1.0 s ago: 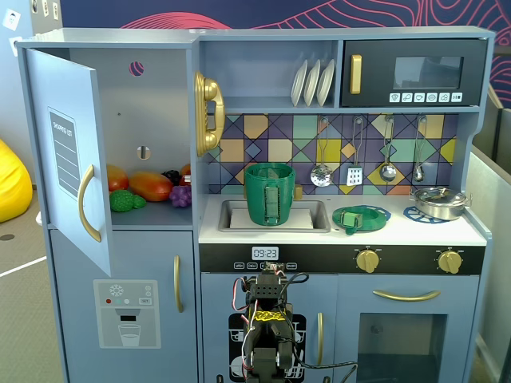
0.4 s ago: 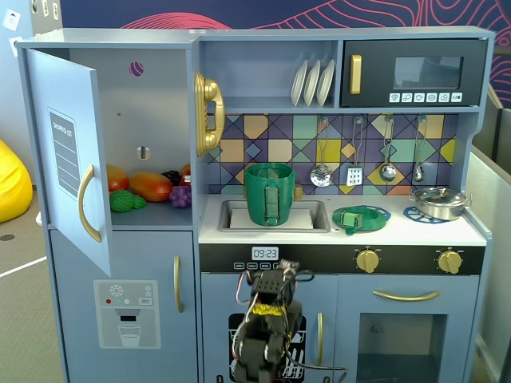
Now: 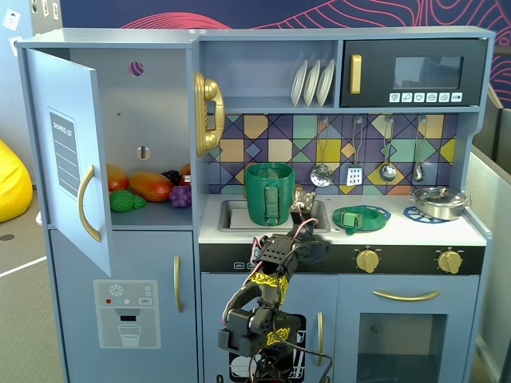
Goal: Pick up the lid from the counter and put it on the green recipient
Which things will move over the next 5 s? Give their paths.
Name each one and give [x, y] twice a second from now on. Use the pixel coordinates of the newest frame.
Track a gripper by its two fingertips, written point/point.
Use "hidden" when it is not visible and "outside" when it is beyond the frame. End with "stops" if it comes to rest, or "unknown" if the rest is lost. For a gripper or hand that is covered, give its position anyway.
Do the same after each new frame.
green plastic lid: [359, 219] [359, 219] [359, 219] [357, 218] [356, 217] [353, 188] [301, 152] [268, 158] [268, 162] [268, 166] [268, 169]
black robot gripper: [327, 242]/[318, 243] [357, 219]/[335, 224] [365, 227]/[343, 223] [362, 220]/[344, 218] [359, 214]/[346, 213] [356, 184]/[345, 184] [310, 152]/[298, 152] [276, 158]/[264, 158] [279, 161]/[264, 161] [281, 164]/[264, 165] [284, 168]/[264, 170]

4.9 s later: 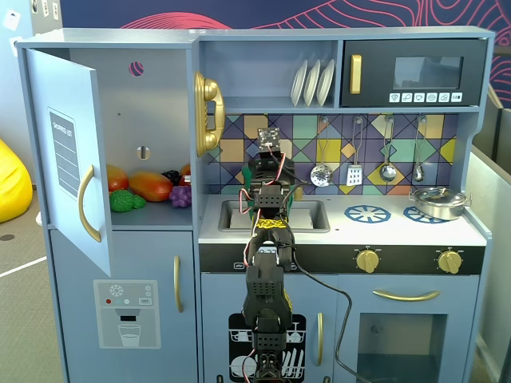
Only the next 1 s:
black robot gripper: [283, 166]/[264, 168] [285, 176]/[264, 178] [280, 233]/[268, 233]

